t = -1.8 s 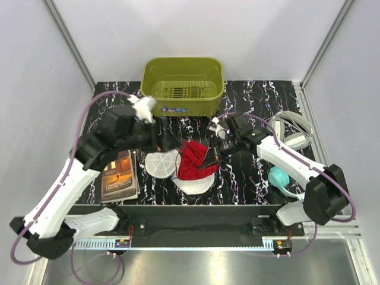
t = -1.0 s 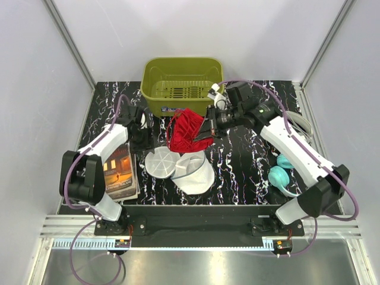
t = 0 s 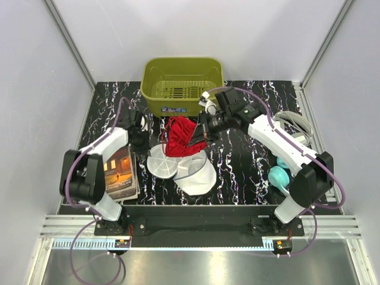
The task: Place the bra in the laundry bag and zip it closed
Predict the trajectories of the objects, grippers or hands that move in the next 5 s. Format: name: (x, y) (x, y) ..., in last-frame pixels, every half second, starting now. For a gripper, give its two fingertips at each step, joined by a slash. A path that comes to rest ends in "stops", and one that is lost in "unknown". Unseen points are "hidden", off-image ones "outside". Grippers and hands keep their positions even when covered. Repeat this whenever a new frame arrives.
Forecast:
red bra: (183, 138) (184, 154) (191, 163) (197, 165) (200, 167) stops
white mesh laundry bag: (183, 169) (183, 167) (183, 165) (185, 163) (187, 160) (189, 159) (189, 160) (189, 160) (189, 161) (183, 165) (183, 166)
robot's left gripper: (149, 154)/(149, 154) (150, 149)/(150, 149) (150, 149)/(150, 149) (153, 145)/(153, 145) (157, 137)/(157, 137) (166, 135)/(166, 135) (163, 140)/(163, 140) (163, 140)/(163, 140) (163, 142)/(163, 142) (152, 147)/(160, 146) (192, 153)/(192, 153)
robot's right gripper: (189, 145)/(189, 145) (190, 166)/(190, 166) (197, 172)/(197, 172) (204, 173)/(204, 173) (207, 172)/(207, 172) (207, 176)/(207, 176) (200, 171)/(214, 172) (211, 165)/(225, 165) (220, 165)/(225, 165) (217, 165)/(217, 165) (216, 165)/(216, 165)

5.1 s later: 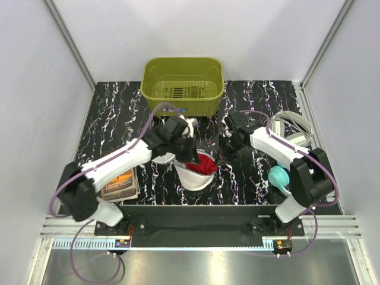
red bra: (200, 164) (200, 165) (201, 165) (204, 165) (204, 165) (205, 165) (198, 163) (192, 162) hidden hidden hidden
white mesh laundry bag: (183, 166) (186, 166) (192, 165) (194, 165) (194, 166) (194, 164) (191, 160) stops
robot's left gripper: (200, 162)/(200, 162) (214, 170)/(214, 170) (208, 173)/(214, 173) (179, 147)/(195, 142) (165, 164)/(175, 152) (170, 159)/(170, 158) (164, 138)/(164, 138) (166, 147)/(166, 147) (186, 162)/(186, 162) (184, 166)/(198, 182) (158, 142)/(177, 146)
robot's right gripper: (216, 165)/(216, 165) (216, 164)/(216, 164) (220, 166)/(220, 166) (222, 165)/(222, 165) (222, 165)/(222, 165) (222, 165)/(222, 165) (220, 163)/(220, 163) (212, 151)/(212, 151) (211, 149)/(211, 149) (212, 151)/(212, 151) (213, 152)/(213, 152)

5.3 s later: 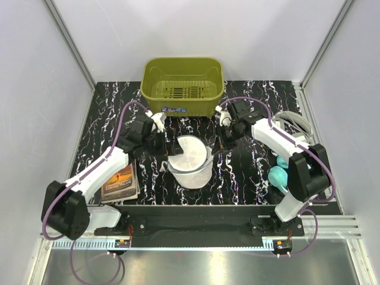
white mesh laundry bag: (191, 162) (198, 161) (201, 154) (206, 150) (212, 152) (213, 154) stops
robot's left gripper: (166, 152)/(183, 151) (181, 161)/(185, 161) (191, 158)/(191, 158) (198, 155)/(198, 155) (207, 154)/(207, 154) (203, 161)/(209, 148) (191, 160)/(197, 159) (202, 163)/(209, 164) (202, 159)/(204, 159) (186, 156)/(186, 156) (195, 161)/(202, 164)
robot's right gripper: (213, 153)/(213, 153) (207, 140)/(207, 140) (202, 132)/(214, 135) (219, 150)/(232, 161) (217, 152)/(222, 165) (217, 159)/(217, 159) (216, 159)/(216, 159) (215, 156)/(215, 156) (215, 155)/(215, 155) (217, 160)/(217, 160) (218, 158)/(218, 158)

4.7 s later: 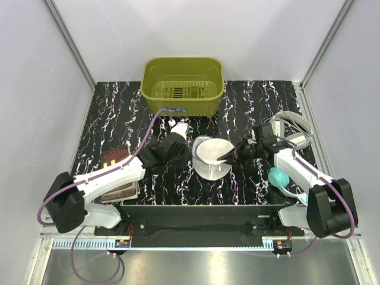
white mesh laundry bag: (213, 157) (214, 156) (215, 155) (214, 156) (210, 153) (212, 152) (214, 153) (213, 155) (212, 150) (224, 155) (229, 158)
robot's left gripper: (186, 157)/(186, 157) (200, 162)/(206, 165) (205, 155)/(210, 157) (205, 152)/(205, 152) (194, 156)/(194, 156) (208, 164)/(208, 164) (216, 166)/(216, 166) (212, 164)/(212, 164) (198, 161)/(198, 161) (214, 162)/(214, 162) (217, 161)/(217, 161)
robot's right gripper: (219, 161)/(219, 161) (218, 156)/(218, 156) (217, 153)/(217, 153) (218, 153)/(218, 153) (215, 149)/(216, 150) (220, 154)/(234, 166) (220, 156)/(226, 166) (221, 159)/(221, 159) (221, 147)/(222, 148) (221, 153)/(235, 164) (229, 166)/(246, 177)

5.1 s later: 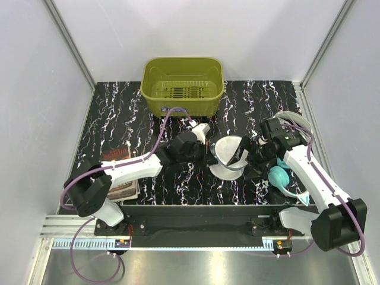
white mesh laundry bag: (229, 158) (233, 160) (229, 159) (233, 160) (227, 159) (213, 158) (208, 155) (209, 156) (208, 155) (207, 149) (215, 147)
robot's left gripper: (218, 162)/(218, 162) (231, 174)/(231, 174) (232, 176)/(232, 176) (233, 175)/(233, 175) (206, 160)/(206, 160) (199, 169)/(199, 169) (213, 169)/(213, 169) (217, 169)/(217, 169) (204, 164)/(204, 164) (190, 161)/(190, 161) (208, 162)/(208, 162)
robot's right gripper: (228, 165)/(245, 177) (232, 173)/(237, 187) (236, 167)/(239, 179) (238, 169)/(239, 171) (236, 161)/(236, 161) (223, 151)/(223, 151) (218, 149)/(235, 155) (217, 153)/(226, 161) (221, 158)/(221, 158) (217, 144)/(219, 145) (216, 149)/(232, 155)

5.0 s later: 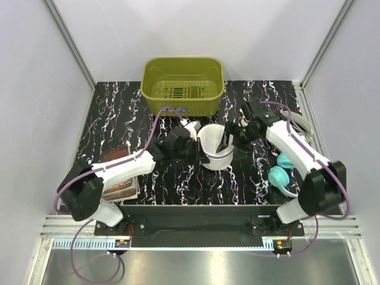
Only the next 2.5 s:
white mesh laundry bag: (215, 147) (216, 148) (219, 154) (218, 152) (215, 150) (214, 150)
robot's left gripper: (209, 161)/(209, 161) (216, 165)/(216, 165) (218, 167)/(218, 167) (193, 156)/(195, 156) (184, 160)/(200, 165) unknown
robot's right gripper: (218, 151)/(233, 158) (216, 149)/(230, 164) (224, 159)/(224, 159) (221, 152)/(224, 154) (229, 155)/(247, 162) unknown

